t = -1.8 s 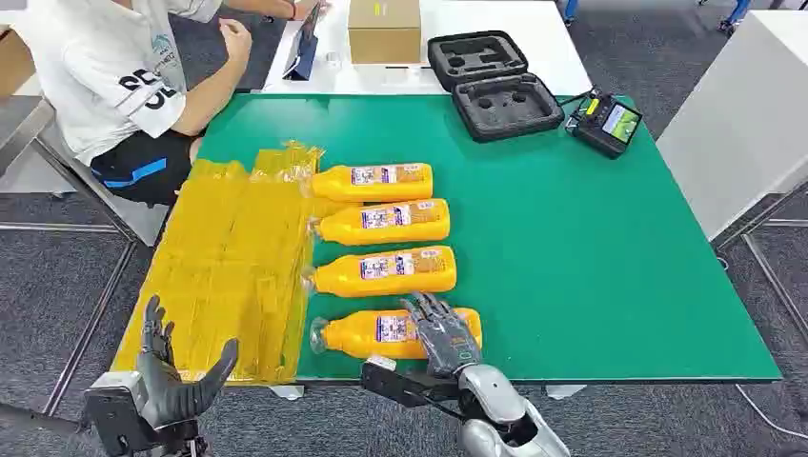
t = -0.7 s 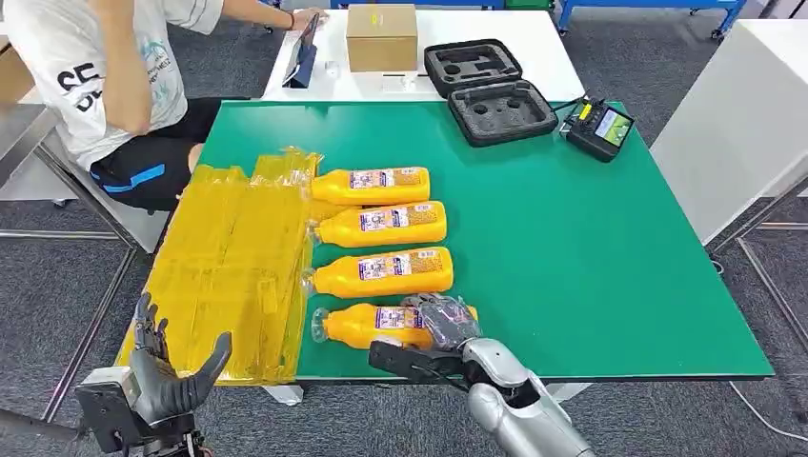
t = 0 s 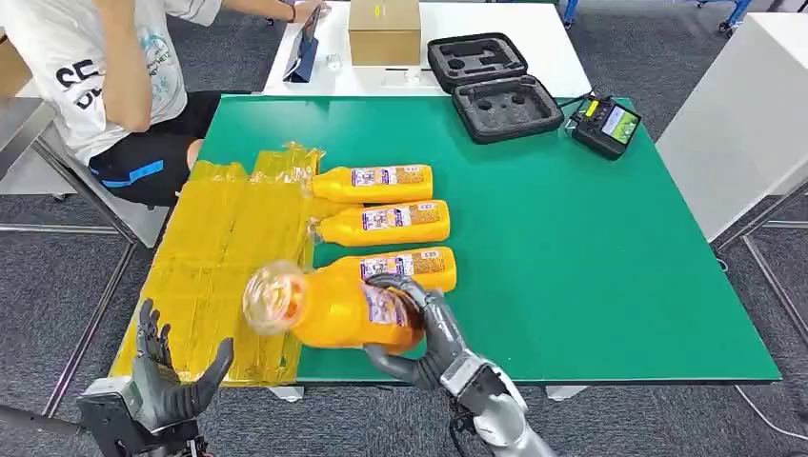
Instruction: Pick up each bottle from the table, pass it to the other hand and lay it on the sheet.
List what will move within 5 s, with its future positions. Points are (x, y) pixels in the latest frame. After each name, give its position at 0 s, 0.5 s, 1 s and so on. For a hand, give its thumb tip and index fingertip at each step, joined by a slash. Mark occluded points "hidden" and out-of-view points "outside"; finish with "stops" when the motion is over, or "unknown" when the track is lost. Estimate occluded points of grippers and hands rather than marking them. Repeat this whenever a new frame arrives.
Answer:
orange detergent bottle: (338, 309) (359, 269) (338, 288) (309, 309) (274, 330) (259, 338) (254, 334) (252, 332) (256, 331) (225, 316) (207, 279)
left robot hand: (227, 341)/(148, 302) (261, 353)/(206, 295) (305, 361)/(255, 295) (330, 361)/(294, 286) (322, 356)/(298, 276) (309, 356)/(289, 292) (303, 351)/(297, 308) (303, 349)/(298, 308) (303, 342)/(292, 301) (266, 314)/(222, 282) (225, 286)/(221, 247)
right robot hand: (367, 348)/(367, 279) (379, 316)/(386, 250) (355, 332)/(365, 273) (331, 354)/(336, 295) (308, 376)/(304, 310) (295, 383)/(291, 317) (291, 379)/(288, 315) (290, 377)/(288, 313) (280, 393)/(280, 305) (308, 380)/(318, 249) (336, 390)/(331, 239)

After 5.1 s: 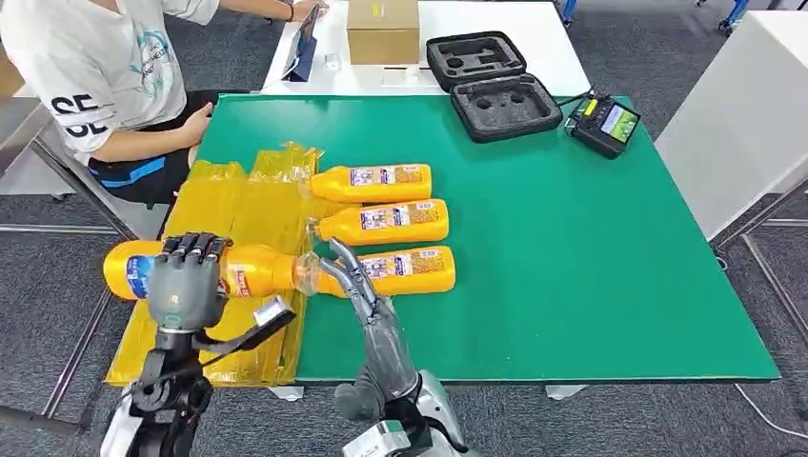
orange detergent bottle: (205, 270) (210, 272) (216, 273) (221, 272) (223, 265) (225, 263) (224, 263) (214, 252) (226, 185) (236, 153) (236, 153)
left robot hand: (217, 280)/(225, 240) (221, 283)/(228, 243) (224, 286)/(232, 245) (227, 287)/(237, 246) (231, 286)/(241, 237) (236, 294)/(245, 230) (242, 268)/(222, 209) (219, 227)/(157, 173) (184, 238)/(98, 196) (172, 259)/(80, 224) (179, 266)/(90, 235)
right robot hand: (341, 394)/(332, 240) (315, 393)/(325, 238) (289, 392)/(319, 236) (270, 384)/(314, 232) (274, 365)/(323, 224) (278, 359)/(331, 221) (282, 358)/(329, 224) (285, 360)/(321, 232) (354, 322)/(375, 228) (406, 293)/(422, 217) (413, 285)/(426, 223)
human hand on the left: (205, 106)/(213, 106) (205, 107)/(214, 107) (205, 108)/(215, 109) (206, 109)/(216, 110) (204, 108)/(215, 112) (174, 130)/(181, 143) (174, 213)/(146, 243) (169, 218)/(142, 253) (182, 160)/(166, 196) (186, 130)/(176, 163) (149, 112)/(148, 125)

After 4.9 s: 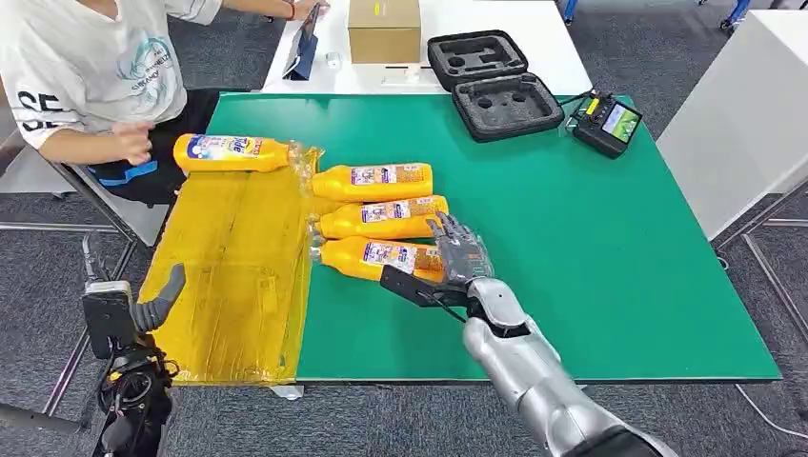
orange detergent bottle: (385, 261) (385, 261) (385, 264) (385, 270) (366, 249) (327, 200) (321, 203) (312, 228) (292, 259) (278, 281) (271, 290)
left robot hand: (178, 266)/(88, 235) (183, 263)/(95, 234) (188, 260)/(102, 231) (192, 257)/(110, 226) (196, 263)/(120, 232) (199, 280)/(129, 250) (215, 287)/(158, 249) (253, 296)/(220, 249) (274, 307)/(240, 263) (286, 312)/(255, 269) (285, 309)/(263, 263)
right robot hand: (414, 285)/(429, 221) (406, 285)/(412, 232) (403, 288)/(401, 242) (405, 293)/(400, 247) (387, 282)/(387, 231) (351, 256)/(359, 196) (348, 263)/(356, 201) (342, 286)/(352, 226) (327, 314)/(332, 255) (316, 334)/(317, 276) (311, 342)/(311, 284)
human hand on the left: (153, 125)/(149, 143) (135, 58)/(143, 56) (119, 27)/(133, 3) (127, 33)/(141, 7) (152, 21)/(166, 13) (155, 21)/(169, 13) (159, 21)/(172, 14) (162, 21)/(174, 14) stops

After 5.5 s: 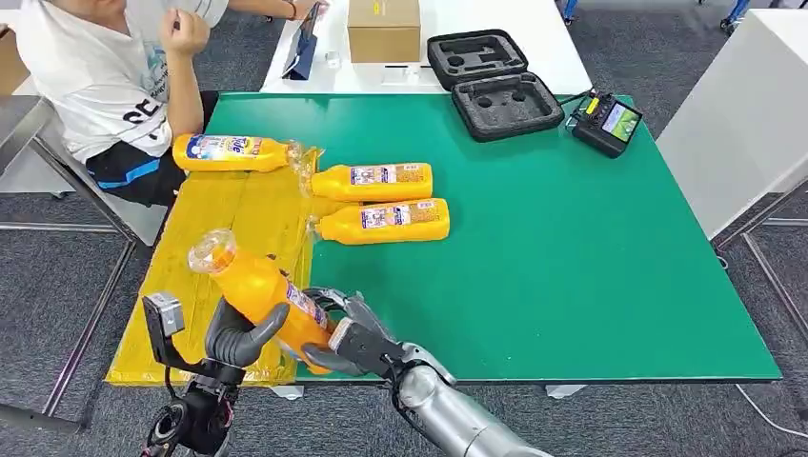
orange detergent bottle: (265, 299) (260, 297) (208, 274) (226, 255) (239, 261) (234, 265) (234, 264) (236, 264) (236, 265) (219, 232) (211, 196)
left robot hand: (284, 306)/(270, 258) (280, 302)/(265, 252) (239, 282)/(179, 258) (246, 269)/(249, 226) (257, 277)/(273, 234) (259, 279)/(273, 239) (274, 278)/(273, 231) (255, 249)/(238, 208) (197, 205)/(161, 181) (158, 213)/(86, 195) (140, 247)/(43, 234)
right robot hand: (306, 350)/(304, 292) (298, 374)/(307, 280) (300, 323)/(323, 208) (222, 402)/(214, 258) (201, 422)/(183, 283) (204, 418)/(185, 285) (207, 414)/(189, 281) (212, 414)/(194, 282) (218, 408)/(203, 279) (266, 349)/(273, 232) (353, 280)/(376, 191)
human hand on the left: (167, 18)/(178, 10) (177, 71)/(192, 83) (199, 120)/(202, 129) (202, 116)/(208, 122) (202, 116)/(210, 122) (201, 117)/(208, 123) (202, 119)/(209, 124) (199, 111)/(205, 119) (193, 155)/(189, 173) (179, 212)/(162, 239) (249, 186)/(248, 206)
human hand on the right: (313, 13)/(328, 5) (313, 13)/(328, 5) (292, 10)/(303, 4) (202, 88)/(215, 94) (186, 108)/(199, 116) (190, 109)/(201, 118) (217, 102)/(234, 105) (238, 97)/(260, 94) stops

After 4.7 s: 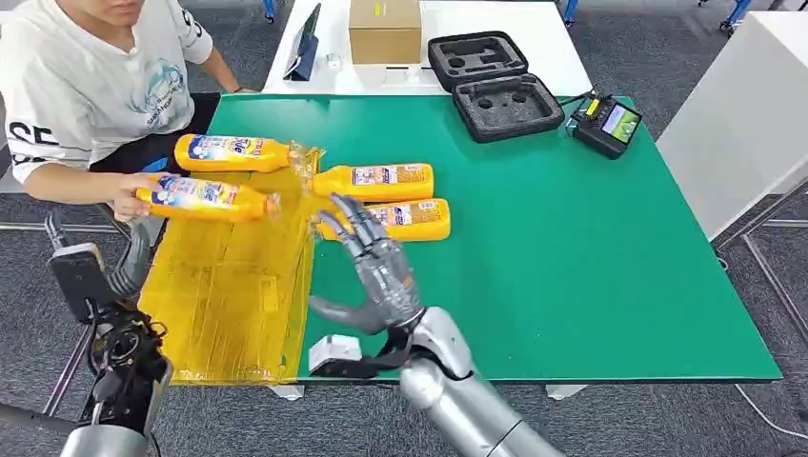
orange detergent bottle: (202, 198) (217, 194) stops
orange detergent bottle: (383, 221) (383, 221) (372, 298) (368, 302) (368, 300) (371, 288) (374, 281) (370, 272) (363, 243) (355, 225) (342, 242)
orange detergent bottle: (370, 183) (370, 183) (370, 183) (375, 213) (376, 232) (373, 235) (372, 238) stops
left robot hand: (139, 225)/(52, 212) (140, 263)/(38, 249) (148, 276)/(49, 261) (152, 280)/(57, 264) (155, 283)/(63, 267) (156, 284)/(65, 268) (157, 282)/(66, 267) (166, 284)/(81, 264) (190, 289)/(118, 263) (217, 295)/(157, 261) (256, 307)/(206, 257)
right robot hand: (312, 302)/(333, 197) (381, 265)/(404, 187) (385, 269)/(407, 193) (381, 308)/(388, 235) (383, 329)/(380, 259) (394, 323)/(390, 255) (394, 318)/(390, 260) (385, 311)/(388, 253) (369, 292)/(385, 229) (354, 281)/(380, 213) (344, 298)/(366, 231)
human hand on the left: (162, 182)/(146, 211) (307, 189)/(316, 202) (316, 285)/(327, 314) (336, 245)/(337, 273) (311, 190)/(308, 214) (219, 112)/(219, 131) (180, 159)/(182, 177) (176, 155)/(178, 174) (181, 146)/(184, 163) (184, 139)/(189, 154) (184, 139)/(189, 155)

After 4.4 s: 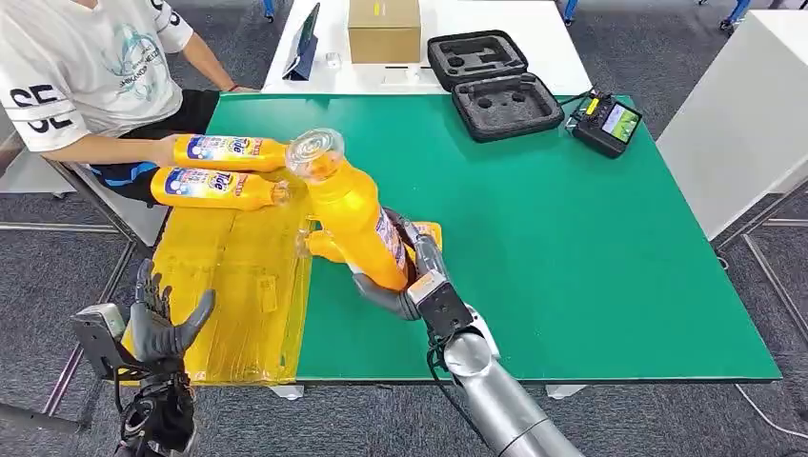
orange detergent bottle: (357, 221) (344, 239) (331, 257) (319, 273) (309, 287) (301, 291) (292, 299) (285, 308) (277, 307) (262, 298) (225, 277)
left robot hand: (210, 293)/(148, 261) (248, 305)/(196, 257) (287, 317)/(245, 254) (311, 325)/(275, 254) (311, 327)/(276, 263) (313, 322)/(294, 252) (316, 321)/(306, 248) (315, 324)/(308, 265) (308, 322)/(304, 282) (293, 307)/(285, 273) (256, 282)/(234, 251)
right robot hand: (356, 278)/(383, 210) (346, 295)/(369, 227) (337, 312)/(355, 245) (328, 326)/(344, 259) (322, 337)/(335, 270) (319, 343)/(329, 276) (314, 352)/(322, 285) (307, 361)/(311, 293) (299, 363)/(300, 288) (289, 358)/(292, 273) (281, 350)/(288, 242)
human hand on the left: (184, 139)/(189, 154) (184, 139)/(189, 155) (184, 140)/(189, 155) (184, 140)/(189, 155) (184, 140)/(189, 155) (184, 140)/(189, 155) (184, 140)/(189, 155) (184, 141)/(189, 156) (183, 142)/(189, 157) (178, 145)/(183, 160) (202, 143)/(205, 162)

